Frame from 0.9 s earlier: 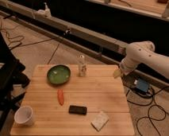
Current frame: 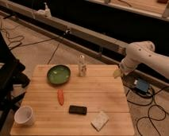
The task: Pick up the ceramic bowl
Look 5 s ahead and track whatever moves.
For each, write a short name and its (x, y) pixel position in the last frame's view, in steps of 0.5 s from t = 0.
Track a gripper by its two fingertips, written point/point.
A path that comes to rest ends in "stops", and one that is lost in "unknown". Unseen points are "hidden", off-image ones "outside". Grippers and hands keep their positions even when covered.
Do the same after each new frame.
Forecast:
robot's right gripper: (115, 78)/(127, 74) (115, 78)/(127, 74) (115, 78)/(127, 74) (116, 77)/(127, 73) (108, 70)/(121, 68) (98, 70)/(110, 70) (87, 74)/(98, 74) (86, 76)/(97, 75) (83, 75)/(95, 76) (75, 79)/(87, 81) (68, 81)/(80, 82)

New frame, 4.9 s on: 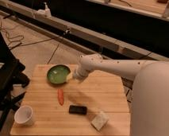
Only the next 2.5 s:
green ceramic bowl: (59, 75) (59, 75) (59, 75) (58, 75) (56, 74) (55, 76)
robot's right gripper: (69, 81)/(81, 83) (63, 79)/(75, 81) (60, 80)/(72, 82) (61, 77)/(72, 80) (64, 79)/(69, 81) (67, 79)/(69, 80)

